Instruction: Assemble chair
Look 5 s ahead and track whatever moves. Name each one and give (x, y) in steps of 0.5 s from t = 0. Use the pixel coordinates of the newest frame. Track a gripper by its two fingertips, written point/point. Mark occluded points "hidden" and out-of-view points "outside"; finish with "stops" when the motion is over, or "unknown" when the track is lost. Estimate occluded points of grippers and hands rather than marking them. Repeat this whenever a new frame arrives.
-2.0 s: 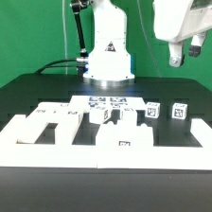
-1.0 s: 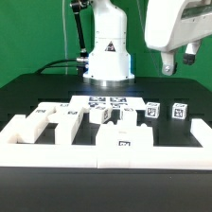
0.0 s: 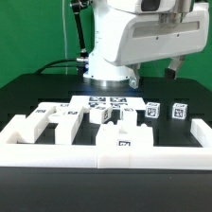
white chair seat: (125, 136) (125, 136) (125, 136) (125, 136) (125, 136) (125, 136) (125, 136) (125, 136) (124, 137) (124, 137) (131, 137)
gripper: (140, 84)/(168, 78) (135, 85)/(167, 80) (129, 101)/(165, 97) (128, 109)/(164, 106) (129, 124)/(164, 121) (129, 128)/(163, 125) (128, 135)/(163, 132) (131, 139)/(163, 136) (144, 138)/(150, 137) (146, 137)/(148, 137) (151, 137)/(153, 137)

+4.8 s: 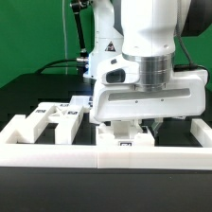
white chair seat: (124, 137) (141, 137) (166, 138) (169, 139) (171, 140) (173, 140) stops
gripper: (146, 137)/(148, 137) (165, 137)/(166, 137) (187, 138)/(189, 138) (195, 142)/(197, 142) (172, 143)/(196, 142) (165, 130)/(202, 128) (152, 114)/(189, 113) (140, 104)/(174, 103) (128, 111)/(160, 109) (118, 111)/(148, 109) (117, 114)/(147, 111)

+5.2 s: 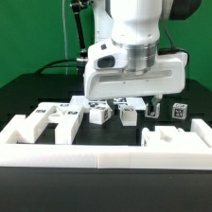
white chair leg: (128, 116) (128, 116) (128, 116) (128, 116) (128, 116) (129, 116) (131, 116) (136, 105) (141, 95) (143, 90) (147, 78)
gripper: (118, 114)/(148, 110) (117, 113)/(147, 111) (115, 113)/(145, 113) (116, 114)/(145, 113) (117, 115)/(145, 113) (117, 118)/(145, 116) (125, 119)/(138, 118) (125, 119)/(138, 118) (134, 101)/(148, 100) (136, 96)/(150, 95) (140, 83)/(155, 82)

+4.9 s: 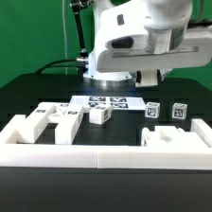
white chair leg: (146, 78) (153, 80) (158, 78) (175, 83) (184, 93) (194, 98) (200, 106) (201, 110) (203, 119) (201, 125) (202, 126)
gripper: (140, 81)/(155, 80) (143, 86)/(159, 85) (152, 75)/(169, 74) (168, 79)/(186, 78) (172, 83)/(190, 82) (189, 86)/(208, 85) (194, 95)/outside (195, 98)/outside (196, 108)/outside (195, 113)/(210, 112) (196, 114)/outside

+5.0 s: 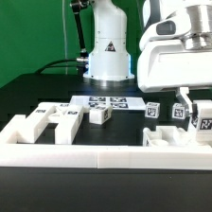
white chair seat: (175, 140) (175, 140) (175, 140) (175, 140) (175, 140) (175, 140) (175, 140) (175, 140) (175, 140) (176, 140) (181, 140)
gripper: (196, 114)/outside (187, 115)/outside (185, 97)/outside (182, 97)/outside (189, 106)/outside (183, 108)/outside (186, 108)/outside (184, 113)/outside (195, 111)/(210, 109) (194, 111)/outside (199, 110)/outside

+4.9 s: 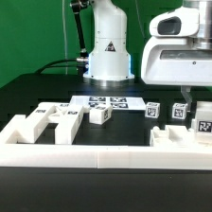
gripper: (197, 110)/outside (200, 109)/outside (204, 106)/outside (198, 103)/outside (195, 105)/outside (194, 108)/outside (189, 110)/outside (198, 109)/outside (200, 109)/outside (197, 107)/outside (196, 106)/outside

